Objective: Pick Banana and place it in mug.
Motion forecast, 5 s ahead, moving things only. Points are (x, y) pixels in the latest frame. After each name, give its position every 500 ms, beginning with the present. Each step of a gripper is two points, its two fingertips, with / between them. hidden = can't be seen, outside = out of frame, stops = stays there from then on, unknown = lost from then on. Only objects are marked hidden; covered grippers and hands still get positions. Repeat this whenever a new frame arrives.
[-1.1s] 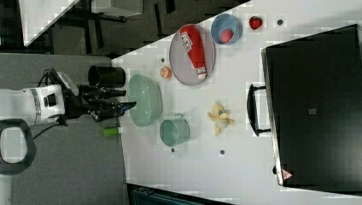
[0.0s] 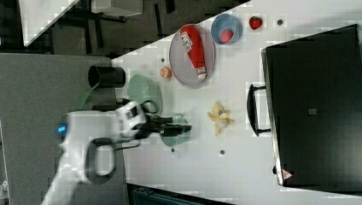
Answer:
yellow peeled toy banana: (219, 118) (220, 118) (221, 118) (223, 116) (212, 117) (178, 119) (151, 125) (154, 132) (162, 133) (170, 133) (172, 134)
black robot gripper: (191, 128)/(174, 121) (211, 120)/(195, 123) (227, 113)/(212, 124) (227, 114)/(217, 121) (216, 117)/(208, 120) (183, 118)/(174, 122) (156, 124)/(148, 127) (156, 131)/(149, 133) (160, 130)/(153, 132) (165, 128)/(157, 131) (162, 126)/(153, 129)

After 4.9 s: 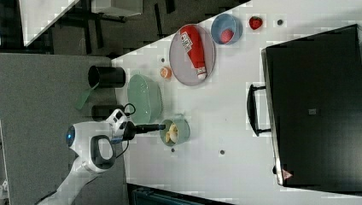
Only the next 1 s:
black robot gripper: (166, 127)/(157, 129) (150, 124)/(139, 130) (135, 122)/(120, 132)

